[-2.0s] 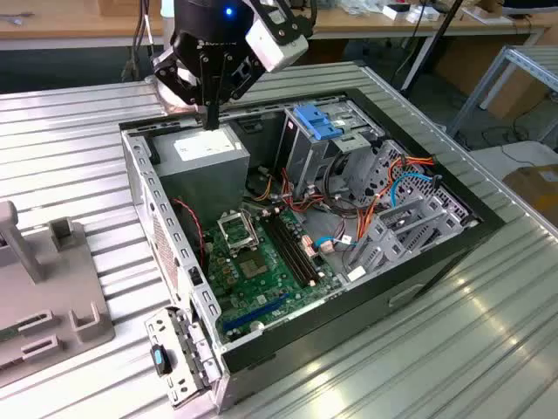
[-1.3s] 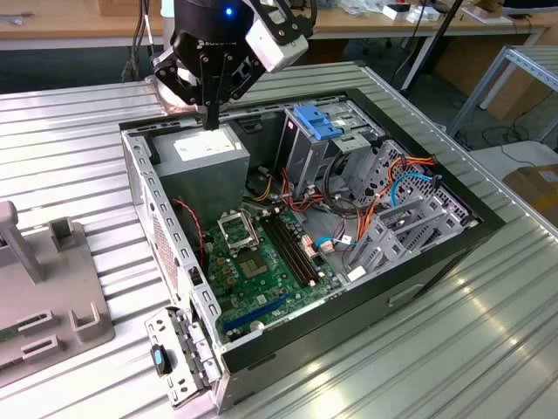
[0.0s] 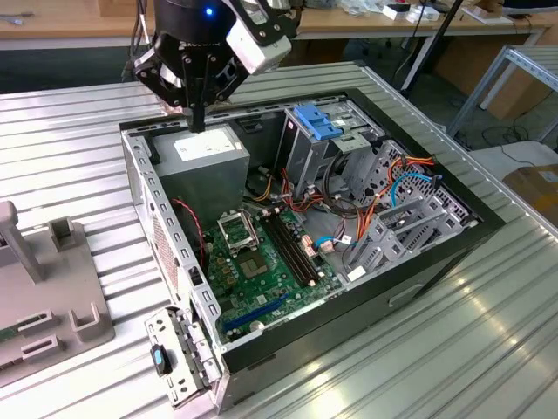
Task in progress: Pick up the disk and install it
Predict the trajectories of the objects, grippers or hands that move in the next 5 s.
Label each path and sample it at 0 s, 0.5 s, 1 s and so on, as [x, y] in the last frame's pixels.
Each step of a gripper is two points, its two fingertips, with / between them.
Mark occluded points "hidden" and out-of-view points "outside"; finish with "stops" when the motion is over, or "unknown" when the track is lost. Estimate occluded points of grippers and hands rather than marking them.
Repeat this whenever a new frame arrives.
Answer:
gripper: [199, 129]/[199, 129] [179, 132]/[179, 132] [150, 138]/[150, 138] [121, 143]/[120, 144] [89, 150]/[89, 150] [65, 154]/[64, 155] [42, 159]/[41, 159] [19, 163]/[19, 163] outside outside outside

